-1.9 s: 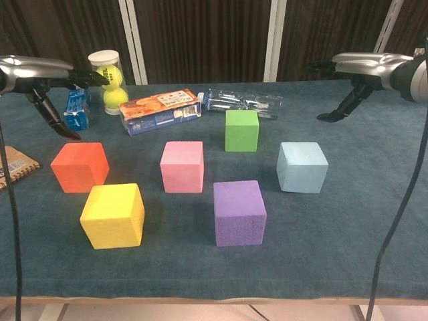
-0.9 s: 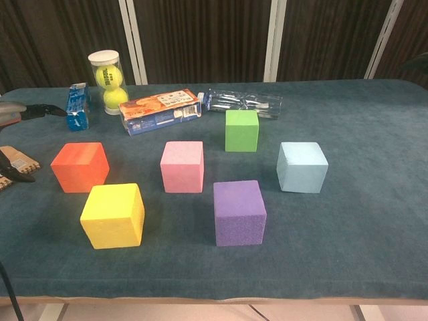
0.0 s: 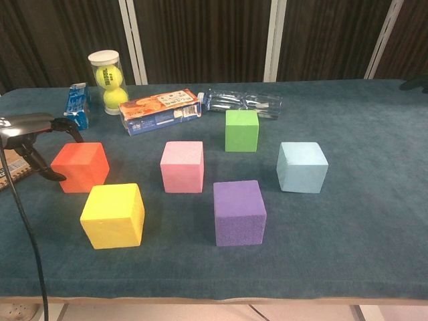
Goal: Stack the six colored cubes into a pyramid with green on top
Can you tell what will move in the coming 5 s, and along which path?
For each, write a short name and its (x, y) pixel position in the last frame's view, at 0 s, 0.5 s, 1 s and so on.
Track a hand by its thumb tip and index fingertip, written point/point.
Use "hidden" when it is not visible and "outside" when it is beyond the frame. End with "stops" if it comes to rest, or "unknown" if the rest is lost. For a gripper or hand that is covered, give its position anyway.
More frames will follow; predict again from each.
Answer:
orange cube: (80, 167) (83, 167) (114, 163) (141, 161) (151, 163) stops
left robot hand: (66, 179)/(84, 143) (74, 175)/(87, 144) (105, 171)/(117, 139) (135, 169)/(143, 138) (146, 170)/(153, 139) (148, 173)/(156, 140) (147, 175)/(157, 137) (95, 168)/(117, 113) outside outside outside
right robot hand: (427, 139)/(400, 88) (427, 144)/(401, 95) (427, 141)/(399, 90) (427, 139)/(404, 87) (427, 139)/(408, 88) (427, 140)/(409, 89) (427, 140)/(411, 88) (419, 139)/(395, 86) (347, 138)/(322, 89) (237, 154)/(228, 110) (195, 168)/(191, 131)

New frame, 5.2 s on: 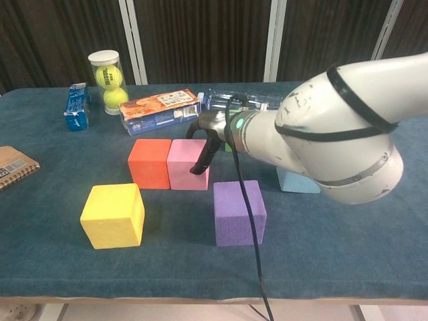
right robot hand: (191, 171)/(187, 139) (189, 172)/(188, 140) (187, 171)/(186, 139) (189, 171)/(188, 139) (186, 173)/(186, 140) (183, 168)/(185, 136) (182, 170)/(185, 138) (179, 172)/(183, 135) (215, 155)/(215, 113) (278, 138)/(270, 94) (328, 171)/(312, 128)

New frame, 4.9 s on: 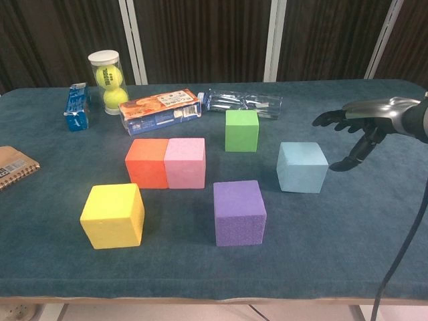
light blue cube: (302, 167) (302, 167) (298, 163) (281, 154) (253, 153) (243, 155) (234, 160) (227, 162) (222, 162) (219, 162) (218, 162)
right robot hand: (330, 168)/(313, 124) (321, 181)/(306, 142) (313, 173)/(306, 140) (294, 163)/(291, 130) (265, 160)/(262, 129) (255, 163)/(253, 132) (244, 168)/(244, 137) (237, 171)/(238, 139) (231, 170)/(233, 139) (229, 171)/(231, 140) (228, 174)/(229, 140)

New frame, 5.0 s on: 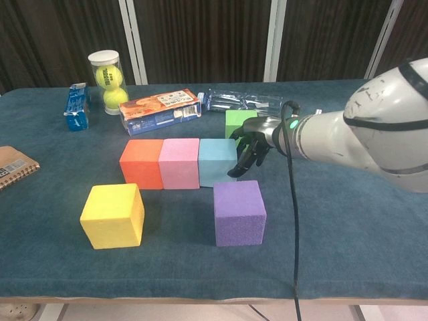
left robot hand: outside outside outside outside outside outside outside outside (44, 242)/(80, 159) (84, 231)/(106, 171) (105, 228)/(116, 181)
right robot hand: (228, 174)/(229, 140) (244, 171)/(239, 131) (264, 166)/(254, 130) (265, 175)/(253, 150) (255, 186)/(239, 162) (248, 189)/(232, 164) (258, 188)/(241, 160) (329, 128)/(310, 84) (399, 101)/(373, 56) (416, 101)/(388, 58) (417, 104)/(389, 62)

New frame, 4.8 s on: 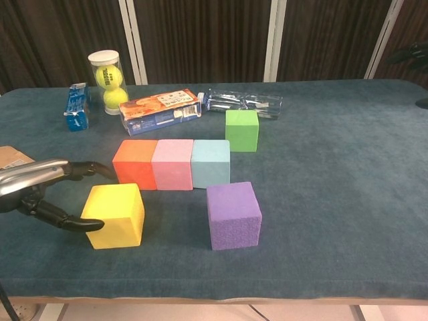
yellow cube: (114, 216) (114, 216) (112, 216) (86, 162) (94, 120) (125, 118) (144, 121) (148, 125) (151, 132) stops
left robot hand: (104, 224)/(116, 179) (107, 233)/(118, 184) (106, 232)/(118, 183) (80, 177)/(91, 128) (87, 133)/(101, 88) (118, 128)/(131, 89) (139, 129)/(147, 95) (143, 133)/(148, 99) (145, 140)/(151, 106) stops
right robot hand: (415, 103)/(388, 62) (419, 104)/(390, 64) (423, 105)/(392, 65) (426, 106)/(395, 66) (416, 95)/(385, 57) (407, 85)/(377, 51) (407, 85)/(379, 52) (409, 90)/(383, 58) (410, 95)/(387, 63) stops

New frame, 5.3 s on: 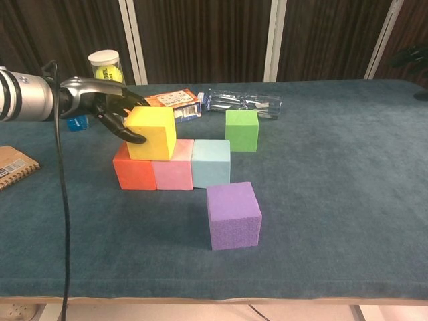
purple cube: (233, 216) (233, 216) (233, 216) (233, 216) (233, 216) (233, 216) (233, 216) (233, 216) (235, 212) (282, 172) (276, 124)
left robot hand: (146, 140)/(151, 108) (144, 142)/(154, 107) (130, 146)/(152, 101) (68, 142)/(102, 82) outside outside outside outside outside outside outside
right robot hand: (414, 96)/(390, 64) (415, 96)/(391, 64) (421, 96)/(395, 64) (408, 135)/(375, 92) (353, 188)/(316, 138) (299, 215)/(269, 163) (270, 224)/(246, 174) (249, 226)/(231, 182) (245, 225)/(235, 181) (294, 186)/(283, 139) (285, 134)/(283, 96)

